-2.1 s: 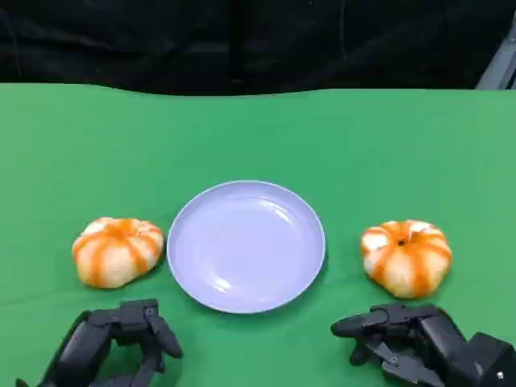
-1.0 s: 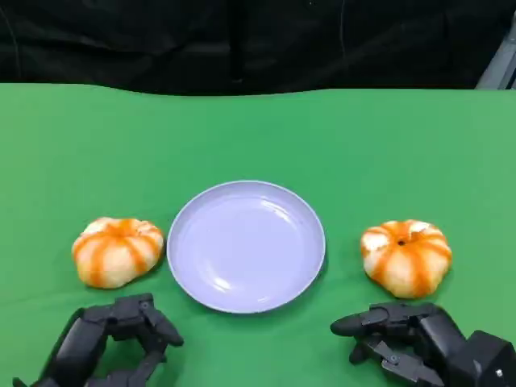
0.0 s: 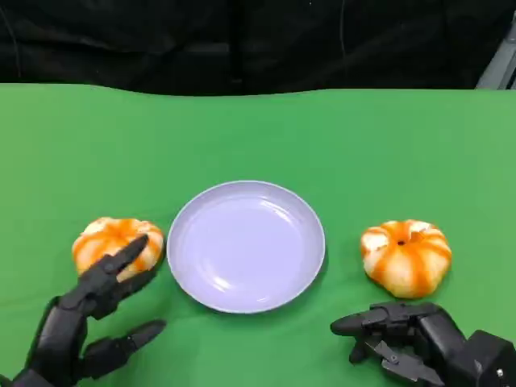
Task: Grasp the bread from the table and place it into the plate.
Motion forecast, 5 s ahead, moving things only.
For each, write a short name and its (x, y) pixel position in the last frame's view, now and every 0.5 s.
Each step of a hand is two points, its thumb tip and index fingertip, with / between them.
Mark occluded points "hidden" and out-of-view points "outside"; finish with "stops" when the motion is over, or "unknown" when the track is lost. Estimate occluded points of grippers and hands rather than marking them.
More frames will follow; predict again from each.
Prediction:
orange-striped bread roll: (118, 252) (118, 252) (118, 252) (118, 252) (118, 252) (118, 251) (118, 248) (117, 245) (117, 244) (116, 244) (113, 237)
left robot hand: (165, 323)/(148, 235) (150, 292)/(124, 200) (140, 277)/(129, 195) (133, 280)/(133, 205) (138, 286)/(139, 214) (148, 290)/(149, 220) (147, 283)/(152, 219) (145, 277)/(148, 217) (145, 275)/(148, 217) (143, 275)/(148, 223) (139, 264)/(142, 228)

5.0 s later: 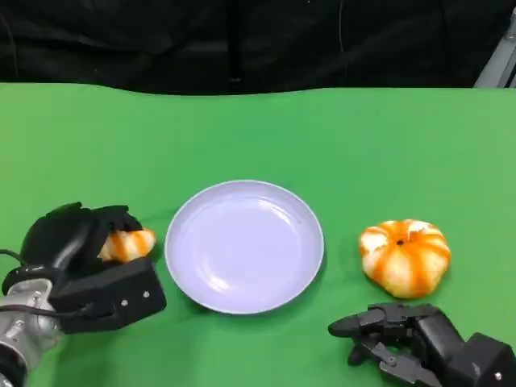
orange-striped bread roll: (113, 237) (125, 223) (138, 209) (154, 201) (186, 212) (218, 225) (237, 237) (245, 247) (250, 255) (254, 260) (254, 260)
left robot hand: (139, 264)/(142, 228) (148, 251)/(153, 213) (157, 237)/(164, 197) (170, 228)/(180, 187) (199, 241)/(213, 200) (228, 253)/(248, 214) (245, 263)/(268, 227) (252, 262)/(271, 217) (257, 253)/(269, 194) (252, 240)/(258, 172) (231, 218)/(232, 152)

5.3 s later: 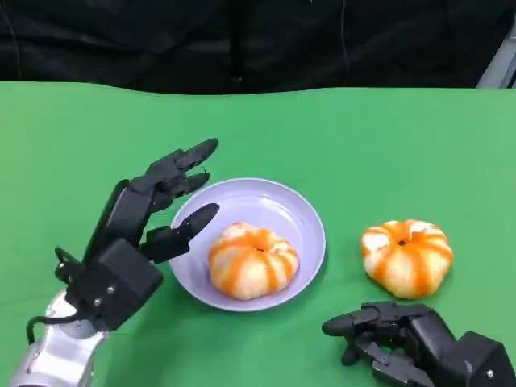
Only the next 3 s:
left robot hand: (218, 206)/(217, 140) (185, 216)/(185, 148) (140, 264)/(134, 202) (133, 286)/(147, 251) (128, 307)/(158, 294) (136, 321)/(162, 315) (143, 333)/(164, 332)

